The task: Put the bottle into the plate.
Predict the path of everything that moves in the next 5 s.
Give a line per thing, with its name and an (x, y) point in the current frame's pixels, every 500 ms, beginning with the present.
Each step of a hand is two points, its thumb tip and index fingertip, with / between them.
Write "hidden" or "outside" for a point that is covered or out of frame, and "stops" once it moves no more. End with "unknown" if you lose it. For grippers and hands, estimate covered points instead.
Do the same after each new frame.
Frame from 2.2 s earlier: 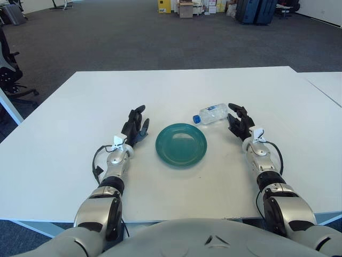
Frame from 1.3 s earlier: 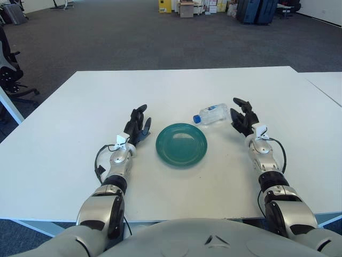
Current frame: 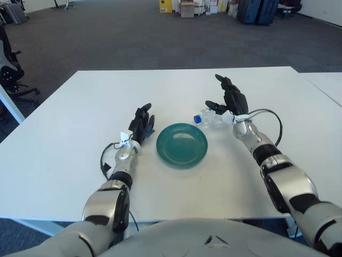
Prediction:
clear plastic bottle with blue cap: (212, 114) (212, 114) (212, 114) (212, 114) (213, 115) (215, 116) (217, 117) (217, 114) (204, 103) (191, 110) (186, 129)
hand on the left: (153, 115)/(150, 104) (154, 114)/(152, 104) (154, 114)/(154, 104) (154, 113)/(156, 104) (150, 113)/(151, 104) (146, 113)/(146, 103) (143, 112)/(141, 103) (143, 112)/(141, 102) (145, 112)/(143, 102) stops
hand on the right: (206, 102)/(215, 75) (204, 110)/(211, 84) (203, 119)/(206, 92) (201, 127)/(201, 101) (203, 128)/(203, 104) (204, 129)/(205, 107) (206, 130)/(207, 111) (205, 126)/(206, 108) (192, 116)/(191, 96) (180, 124)/(177, 103) (176, 145)/(170, 123)

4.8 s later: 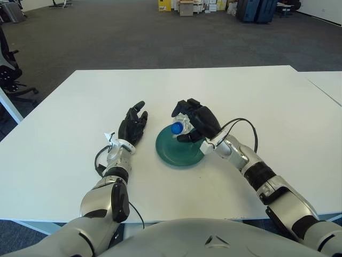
clear plastic bottle with blue cap: (187, 123) (184, 139) (183, 139) (180, 142) (179, 143) (182, 141) (183, 142) (185, 143) stops
hand on the right: (177, 138)/(172, 116) (175, 156)/(167, 134) (173, 155)/(166, 133) (175, 159)/(161, 130) (180, 153)/(163, 120) (190, 133)/(177, 100) (200, 125)/(192, 100) (210, 118)/(208, 100) (221, 110)/(223, 100) stops

